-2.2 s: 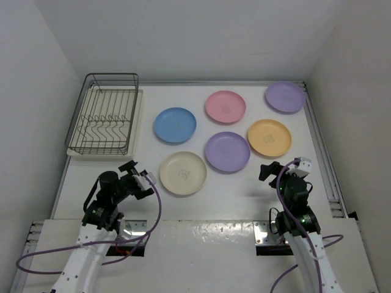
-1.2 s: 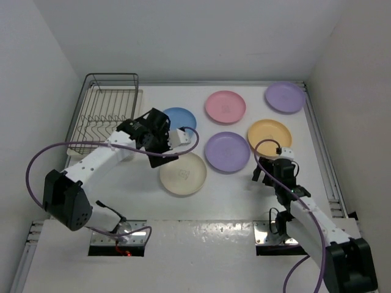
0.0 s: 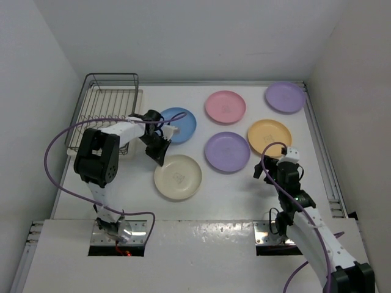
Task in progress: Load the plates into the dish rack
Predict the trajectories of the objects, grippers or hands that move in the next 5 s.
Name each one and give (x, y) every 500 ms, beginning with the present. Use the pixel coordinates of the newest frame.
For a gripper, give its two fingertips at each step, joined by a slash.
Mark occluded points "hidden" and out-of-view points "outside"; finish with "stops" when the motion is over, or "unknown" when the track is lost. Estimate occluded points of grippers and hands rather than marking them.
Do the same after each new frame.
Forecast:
cream plate: (178, 177) (154, 110) (92, 92) (60, 106) (69, 111) (76, 117) (80, 118) stops
orange plate: (269, 138) (269, 138) (269, 138) (269, 138) (269, 138) (269, 138) (268, 137) (265, 133) (277, 124) (199, 130) (163, 148)
robot's left gripper: (163, 165)/(163, 165) (136, 93)/(136, 93) (46, 105)/(46, 105) (46, 108)/(46, 108) (57, 118)/(57, 118) (65, 123)/(66, 123) (55, 112)/(79, 112) (107, 113)/(128, 124) (136, 115)/(151, 127) (150, 123)/(163, 134) (155, 137)/(155, 137)
robot's right gripper: (255, 166)/(276, 171) (256, 162)/(277, 167) (256, 159)/(276, 163) (257, 153)/(279, 156) (259, 153)/(281, 157) (257, 157)/(279, 161) (276, 143)/(291, 158) (279, 149)/(280, 150) (293, 136)/(293, 137) (204, 137)/(205, 136) (190, 142)/(190, 141)

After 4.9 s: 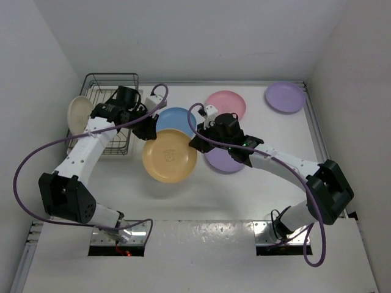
orange plate: (170, 156) (135, 114) (85, 113) (80, 113) (84, 118) (87, 120) stops
purple plate: (227, 151) (227, 151) (227, 151) (227, 151) (227, 151) (227, 151) (227, 151) (227, 151) (227, 152) (227, 152) (188, 129)
robot's left gripper: (155, 137)/(156, 137) (114, 102)/(114, 102) (74, 108)/(74, 108) (67, 109)/(67, 109) (73, 116)/(73, 116) (68, 113)/(89, 115) (89, 92)/(114, 99) (156, 128)/(171, 140) (185, 138)/(198, 149) (205, 144)/(211, 147) (194, 117)/(194, 117)
robot's right gripper: (190, 143)/(191, 143) (186, 141)/(205, 134) (201, 136)/(221, 131) (202, 137)/(222, 132) (205, 136)/(225, 132) (216, 133)/(237, 133) (239, 125)/(258, 130) (245, 156)/(249, 157) (242, 156)/(259, 160) (256, 144)/(275, 150) (265, 145)/(286, 152)

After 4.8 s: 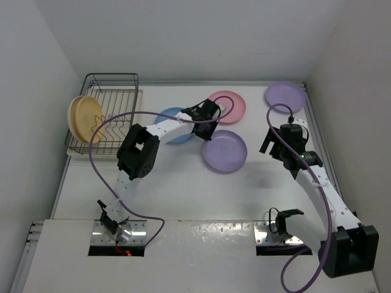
purple plate: (225, 151) (129, 95) (93, 108) (92, 113) (93, 117) (96, 119) stops
purple plate: (285, 97) (285, 97) (285, 97) (285, 97) (285, 97) (285, 97) (285, 97) (285, 97) (281, 102) (248, 118) (222, 148)
robot's left gripper: (208, 138)/(208, 138) (119, 72)/(119, 72) (80, 98)/(80, 98) (78, 106)/(78, 106) (86, 116)/(86, 116) (77, 95)/(99, 100) (107, 110)/(128, 120) (123, 99)/(142, 109) (127, 100)/(146, 111) (161, 112)/(176, 124) (186, 142)/(194, 156)
robot's right gripper: (264, 146)/(285, 154) (264, 142)/(285, 150) (260, 129)/(281, 137) (261, 128)/(281, 136) (261, 128)/(282, 136) (279, 121)/(296, 137) (293, 105)/(301, 121) (296, 103)/(298, 113) (294, 112)/(294, 113) (284, 110)/(284, 111) (245, 152)/(246, 152)

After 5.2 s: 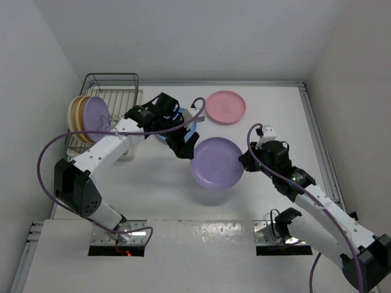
purple plate: (218, 163) (211, 170) (185, 140) (133, 98) (99, 104) (103, 111) (103, 115) (103, 117) stops
blue plate: (175, 125) (175, 125) (175, 125) (175, 125) (175, 125) (175, 125) (175, 125) (175, 125) (175, 125) (177, 125) (152, 110)
robot's left gripper: (185, 144)/(194, 158) (188, 151)/(194, 160) (185, 146)/(185, 146) (96, 93)/(97, 93) (87, 108)/(87, 108) (92, 115)/(92, 115) (89, 124)/(101, 125) (104, 92)/(129, 95) (154, 116)/(168, 120) (156, 126)/(165, 127) (149, 106)/(149, 106)
robot's right gripper: (240, 157)/(241, 157) (233, 161)/(234, 160) (222, 159)/(239, 156) (225, 155)/(246, 152) (220, 146)/(241, 143) (218, 144)/(240, 141) (226, 143)/(249, 143) (232, 144)/(254, 147) (237, 141)/(259, 144) stops

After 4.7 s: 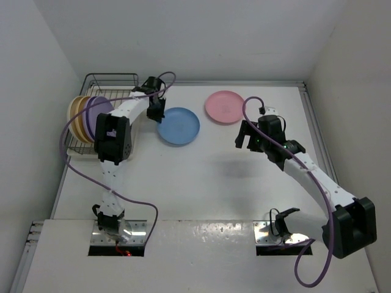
blue plate: (178, 126) (133, 99) (104, 90) (106, 108) (109, 119) stops
pink plate: (225, 107) (225, 107) (225, 107) (225, 107) (225, 107) (225, 107) (225, 107) (230, 96) (220, 102) (201, 128) (191, 147)
robot's left gripper: (161, 122)/(161, 122) (122, 76)/(122, 76) (96, 95)/(96, 95) (93, 98)/(93, 98) (99, 115)/(99, 115) (84, 94)/(105, 98) (120, 101)/(140, 111) (122, 109)/(141, 119) (130, 111)/(148, 122) (157, 119)/(172, 129) (167, 134)/(175, 139)
robot's right gripper: (237, 140)/(258, 143) (241, 144)/(262, 147) (240, 136)/(261, 140) (237, 128)/(258, 132) (243, 129)/(264, 135) (241, 138)/(262, 143) (239, 103)/(255, 111) (246, 108)/(247, 109) (245, 108)/(246, 108) (220, 132)/(220, 132) (214, 141)/(215, 141)

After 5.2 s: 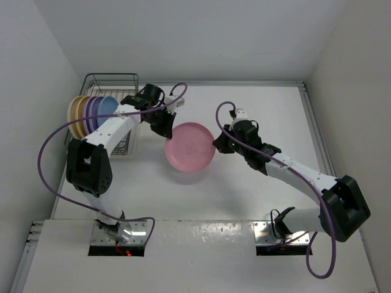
pink plate: (190, 147) (135, 100) (107, 98) (104, 109) (110, 115) (112, 116) (113, 114) stops
robot's left gripper: (172, 137)/(172, 137) (117, 94)/(117, 94) (91, 108)/(91, 108) (94, 116)/(94, 116) (99, 124)/(99, 124) (102, 126)/(102, 126) (103, 123)/(103, 123) (102, 122)/(102, 122) (102, 123)/(102, 123) (101, 121)/(101, 121) (100, 120)/(100, 120)
robot's right gripper: (214, 142)/(215, 142) (204, 139)/(223, 140) (212, 142)/(232, 143) (220, 141)/(240, 144) (222, 142)/(243, 146) (223, 143)/(244, 146) (225, 142)/(245, 146) (228, 142)/(248, 145) (229, 143)/(249, 147) (232, 144)/(253, 148) (233, 145)/(254, 149)

